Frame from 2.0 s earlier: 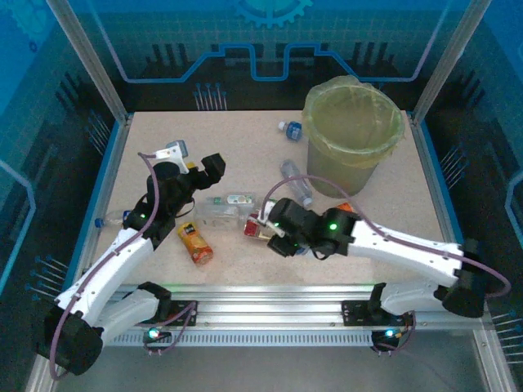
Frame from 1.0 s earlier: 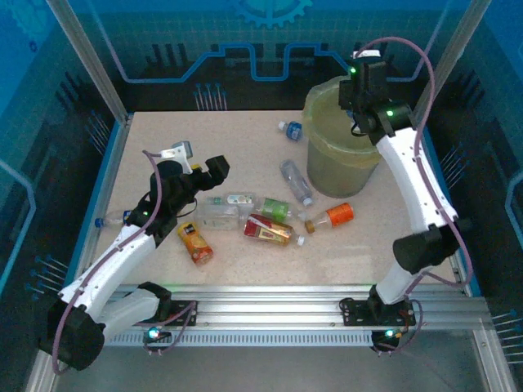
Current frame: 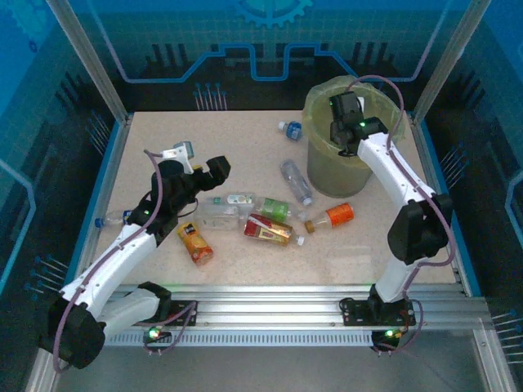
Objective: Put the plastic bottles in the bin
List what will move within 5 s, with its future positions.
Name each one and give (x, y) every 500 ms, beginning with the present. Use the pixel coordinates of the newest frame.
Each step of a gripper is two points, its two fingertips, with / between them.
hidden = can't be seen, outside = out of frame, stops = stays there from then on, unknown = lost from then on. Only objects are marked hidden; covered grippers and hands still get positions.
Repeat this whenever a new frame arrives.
orange juice bottle with yellow cap: (190, 237) (190, 237) (190, 237) (190, 237) (190, 237) (190, 237) (189, 237) (188, 238) (184, 226) (177, 207) (196, 168)
robot's left gripper: (201, 167)/(224, 159) (199, 169)/(223, 161) (187, 187)/(212, 176) (171, 226)/(196, 209) (176, 249)/(200, 231) (183, 251)/(203, 235) (185, 251)/(203, 237) (189, 248)/(200, 239) (185, 242)/(195, 233) (177, 221)/(187, 213) (196, 178)/(206, 174)
robot's right gripper: (342, 134)/(363, 134) (338, 132)/(370, 134) (341, 132)/(374, 134) (345, 145)/(379, 148) (339, 148)/(373, 151) (338, 149)/(372, 151) (337, 149)/(372, 151) (337, 149)/(372, 151) (339, 147)/(373, 150) (336, 147)/(370, 149) (330, 146)/(363, 148)

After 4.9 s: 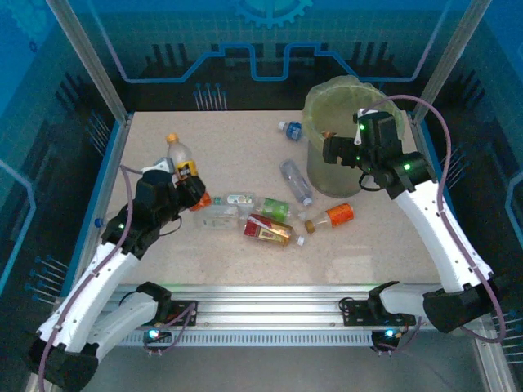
orange juice bottle with yellow cap: (187, 173) (232, 149) (290, 145) (309, 147) (315, 149) (316, 151) (323, 131) (343, 100) (362, 90) (360, 103) (354, 113)
robot's left gripper: (190, 187)/(199, 182) (232, 162)/(241, 162) (287, 156)/(294, 162) (308, 157)/(313, 165) (315, 160)/(318, 169) (317, 161)/(320, 172) (302, 153)/(313, 178) (265, 148)/(287, 170) (251, 147)/(277, 166) (246, 150)/(273, 167) (239, 150)/(266, 166)
robot's right gripper: (331, 146)/(365, 148) (323, 145)/(355, 145) (310, 144)/(337, 142) (303, 143)/(326, 138) (299, 142)/(322, 136) (305, 140)/(315, 138) (308, 126)/(318, 123) (335, 83)/(349, 82) (359, 64)/(373, 64) (353, 86)/(366, 85) (352, 94)/(365, 93)

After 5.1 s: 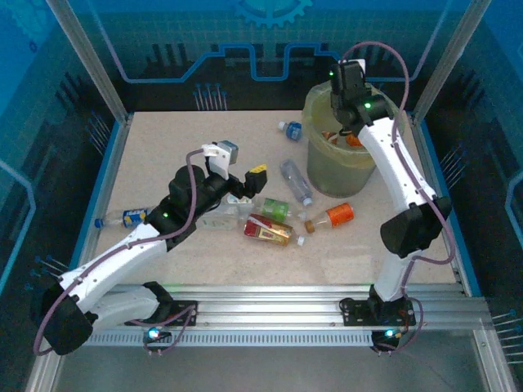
orange juice bottle with yellow cap: (353, 115) (353, 123) (354, 130) (353, 148) (354, 149) (355, 149) hidden hidden hidden hidden (357, 149)
robot's left gripper: (237, 150)/(265, 165) (231, 151)/(259, 164) (226, 151)/(255, 162) (218, 153)/(247, 159) (182, 166)/(207, 154) (148, 193)/(167, 170) (134, 211)/(147, 183) (134, 222)/(143, 193) (125, 235)/(130, 205) (128, 236)/(133, 208) (131, 236)/(136, 213)
robot's right gripper: (349, 98)/(362, 97) (349, 111)/(362, 111) (342, 121)/(363, 121) (333, 119)/(364, 120) (333, 116)/(367, 117) (330, 134)/(364, 134) (326, 138)/(359, 137) (322, 142)/(354, 141) (319, 143)/(352, 141) (316, 144)/(349, 142) (309, 146)/(342, 143)

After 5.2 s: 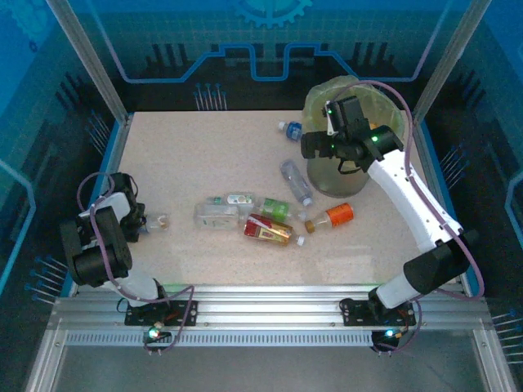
Pepsi bottle with blue cap: (133, 224) (137, 204) (141, 185) (154, 158) (214, 139) (256, 148) (284, 160) (288, 164) (290, 165) (291, 163) (320, 96)
robot's left gripper: (132, 236)/(135, 217) (134, 227)/(136, 215) (138, 196)/(142, 185) (149, 154)/(156, 146) (215, 132)/(225, 133) (276, 148)/(285, 156) (291, 160)/(297, 169) (297, 163)/(302, 173) (301, 167)/(304, 177) (297, 160)/(305, 185) (266, 152)/(285, 176)
robot's right gripper: (309, 145)/(341, 143) (304, 148)/(336, 144) (303, 148)/(335, 144) (304, 143)/(336, 140) (309, 143)/(341, 140) (312, 143)/(342, 136) (299, 141)/(325, 130) (295, 141)/(316, 131) (293, 136)/(304, 132) (294, 126)/(302, 124) (325, 51)/(337, 50)

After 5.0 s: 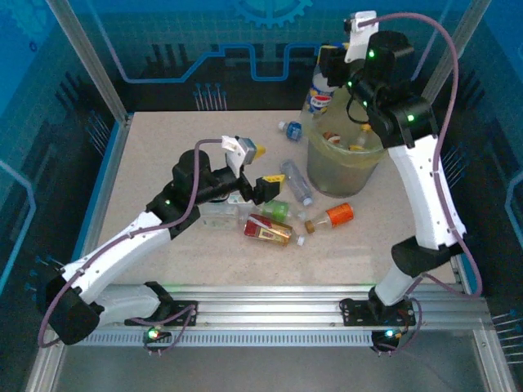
Pepsi bottle with blue cap: (320, 96) (338, 99) (335, 119) (333, 130) stops
robot's left gripper: (266, 151)/(284, 176) (244, 152)/(269, 168) (236, 152)/(262, 165) (235, 156)/(261, 167) (228, 159)/(255, 165) (200, 169)/(226, 160) (192, 187)/(216, 173) (182, 201)/(203, 183) (178, 201)/(199, 182) (175, 201)/(195, 181) (174, 201)/(194, 181)
robot's right gripper: (326, 50)/(338, 49) (347, 56)/(358, 57) (337, 86)/(346, 88) (338, 105)/(346, 108) (333, 114)/(359, 124) (340, 110)/(371, 120) (308, 118)/(343, 116) (260, 193)/(286, 172) (261, 243)/(276, 217) (262, 248)/(274, 223) (262, 254)/(274, 231)

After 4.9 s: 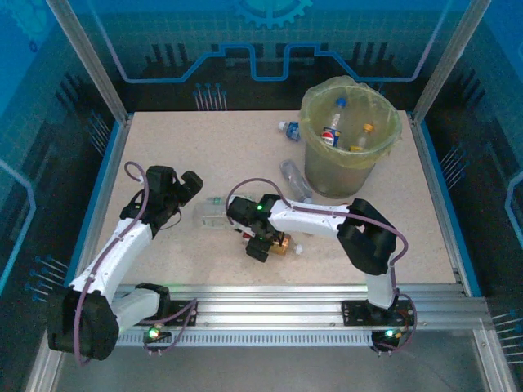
bottle with red and gold label: (270, 240) (269, 245) (273, 221) (301, 142) (340, 98) (343, 112) (348, 138) (351, 151) stops
robot's left gripper: (174, 201)/(195, 181) (174, 201)/(194, 181) (173, 200)/(194, 181) (169, 196)/(190, 178) (168, 196)/(191, 178) (169, 196)/(191, 178) (168, 194)/(191, 177) (168, 194)/(191, 176) (169, 193)/(191, 176) (171, 190)/(193, 173) (173, 190)/(195, 173)
robot's right gripper: (262, 253)/(274, 230) (265, 257)/(274, 239) (262, 233)/(270, 221) (296, 137)/(312, 130) (337, 89)/(352, 92) (340, 104)/(355, 108) (339, 125)/(365, 130) (339, 123)/(373, 127) (342, 160)/(378, 163) (342, 205)/(373, 215) (331, 211)/(358, 226)

